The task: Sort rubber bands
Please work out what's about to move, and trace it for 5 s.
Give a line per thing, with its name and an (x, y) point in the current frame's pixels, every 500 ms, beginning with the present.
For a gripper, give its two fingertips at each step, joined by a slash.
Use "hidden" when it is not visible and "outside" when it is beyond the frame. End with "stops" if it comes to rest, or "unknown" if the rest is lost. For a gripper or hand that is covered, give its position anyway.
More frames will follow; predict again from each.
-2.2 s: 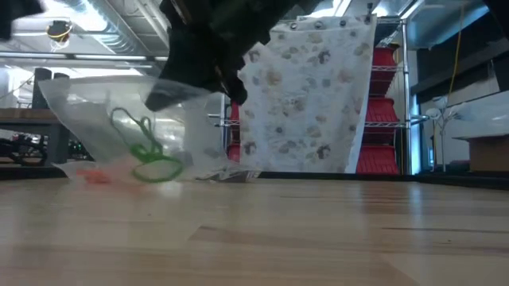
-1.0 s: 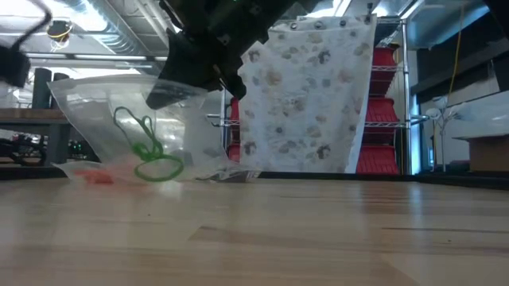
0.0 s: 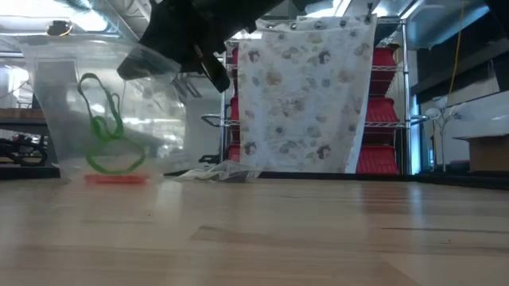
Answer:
green rubber band: (100, 107) (99, 107) (98, 107) (98, 108) (99, 109) (99, 111) (100, 113) (102, 114) stops
green rubber band: hidden (82, 13) (90, 25) (96, 59) (97, 57) (98, 62) (98, 66) stops
robot's left gripper: outside outside (96, 15)/(96, 15) (126, 23)/(111, 19) outside (131, 55)/(125, 47) (117, 61)/(108, 56) (136, 39)/(127, 32) (125, 59)/(116, 53) (129, 42)/(119, 34) (124, 71)/(116, 66)

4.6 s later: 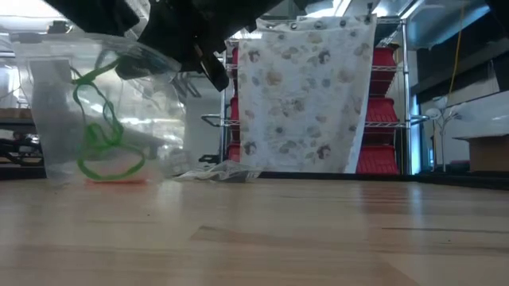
clear zip bag: (102, 106) (104, 107) (107, 108) (113, 110) (109, 109) (105, 108) (102, 106) stops
green rubber band: (111, 162) (112, 162) (117, 162) (128, 161) (122, 163) (116, 164) (111, 164) stops
green rubber band: (98, 118) (100, 118) (104, 120) (110, 124) (105, 126) (99, 127) (95, 129) stops
green rubber band: (96, 68) (99, 69) (100, 72) (101, 84) (99, 84) (98, 85) stops
robot's left gripper: (126, 54)/(117, 48) (129, 53)/(121, 46) (134, 59)/(127, 53) (117, 90)/(109, 87) (113, 94)/(106, 91) (116, 37)/(108, 28) outside outside outside outside outside

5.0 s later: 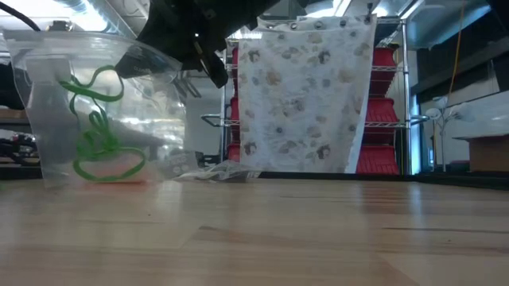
green rubber band: hidden hidden hidden (1, 187) (2, 182) (2, 177) hidden hidden hidden (105, 25) (107, 51)
robot's left gripper: outside outside outside outside outside outside outside outside outside (119, 8)/(119, 8) (97, 51)/(97, 51)

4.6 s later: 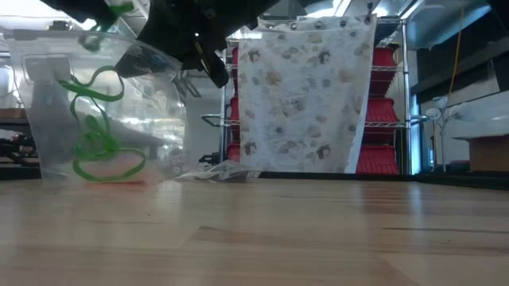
green rubber band: (94, 130) (94, 133) (93, 137) (93, 141) (92, 144) (91, 146) (92, 150) (94, 155) stops
green rubber band: (95, 85) (96, 97) (98, 109) (99, 122) (98, 128) (96, 135) (98, 139) (101, 142) stops
green rubber band: (105, 25) (107, 57) (109, 89) (111, 121) (111, 125) (110, 129) (109, 138) (108, 148) (107, 153) stops
robot's left gripper: (117, 19)/(117, 19) (99, 54)/(98, 53) (93, 30)/(77, 9) outside outside outside outside outside outside outside (116, 0)/(116, 0)

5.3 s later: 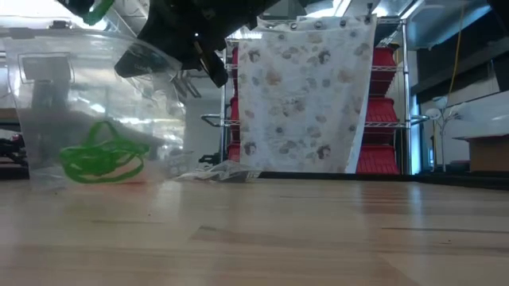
clear zip bag: (94, 105) (95, 106) (95, 106) (95, 106) (95, 106) (94, 105) (91, 103) (74, 97) (79, 91) (91, 89) (87, 90)
green rubber band: (103, 167) (105, 167) (105, 167) (104, 166) (103, 166) (103, 166) (99, 165) (58, 168) (51, 163) (63, 156) (58, 159)
green rubber band: (96, 157) (98, 158) (97, 158) (97, 158) (96, 158) (95, 157) (91, 156) (46, 153) (35, 145) (45, 138) (40, 140)
green rubber band: (104, 144) (106, 144) (105, 145) (105, 146) (104, 147) (103, 146) (101, 145) (62, 142) (57, 135) (68, 128) (66, 136)
green rubber band: (108, 153) (109, 154) (109, 154) (109, 154) (108, 154) (107, 153) (103, 152) (52, 147) (39, 137) (48, 128) (44, 131)
green rubber band: (95, 8) (102, 32) (113, 67) (125, 106) (135, 137) (134, 136) (133, 134) (113, 146) (117, 148) (130, 144) (125, 153)
robot's left gripper: outside (119, 30)/(119, 30) outside (126, 18)/(110, 7) (4, 13)/outside (35, 66)/(10, 55) (31, 69)/(28, 67) (5, 35)/(5, 35) (32, 18)/(32, 18) (53, 20)/(53, 20) (55, 17)/(55, 17)
robot's right gripper: (123, 75)/(123, 75) (123, 76)/(123, 76) (124, 76)/(124, 76) (124, 76)/(124, 76) (124, 75)/(124, 75) (123, 75)/(123, 75) (122, 74)/(122, 74) (131, 33)/(135, 39) outside outside outside/(70, 7)

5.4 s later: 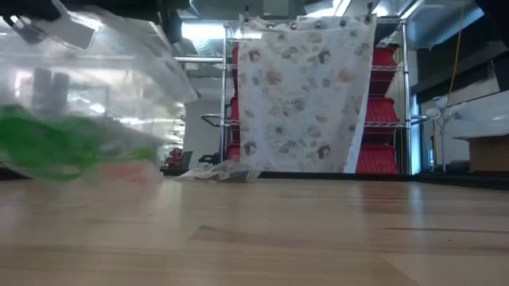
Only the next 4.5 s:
clear zip bag: (84, 95) (68, 114) (73, 121) (73, 120) (82, 125) (106, 139) (129, 152) (116, 149) (104, 145) (102, 144)
green rubber band: (46, 163) (10, 172) (14, 176) (15, 176) (25, 179) (47, 186) (69, 193) (50, 190) (35, 186) (32, 185)
green rubber band: (30, 143) (11, 154) (18, 153) (18, 154) (30, 158) (58, 166) (86, 173) (65, 168) (48, 163) (45, 163)
green rubber band: (57, 140) (30, 148) (44, 153) (46, 155) (60, 158) (91, 162) (123, 166) (109, 163) (94, 160) (91, 160)
green rubber band: (33, 133) (12, 141) (19, 141) (20, 143) (34, 147) (69, 154) (103, 161) (86, 156) (69, 151) (65, 151)
green rubber band: (123, 156) (81, 177) (97, 174) (100, 175) (115, 177) (148, 179) (180, 180) (167, 179) (151, 178) (146, 178)
robot's left gripper: (55, 17)/(55, 17) (58, 17)/(57, 17) (84, 42)/(76, 27) (85, 30)/(78, 12) (86, 40)/(79, 25) (100, 42)/(100, 42) (104, 68)/(104, 68) (100, 54)/(95, 45) (106, 52)/(101, 42) (101, 57)/(100, 55)
robot's right gripper: outside/(65, 2) (81, 26)/(82, 27) (83, 28)/(83, 29) (83, 28)/(83, 29) (83, 28)/(84, 29) (90, 38)/(90, 38) (130, 83)/(131, 84) (114, 66)/(115, 67) (105, 56)/(105, 56) (105, 57)/(106, 57)

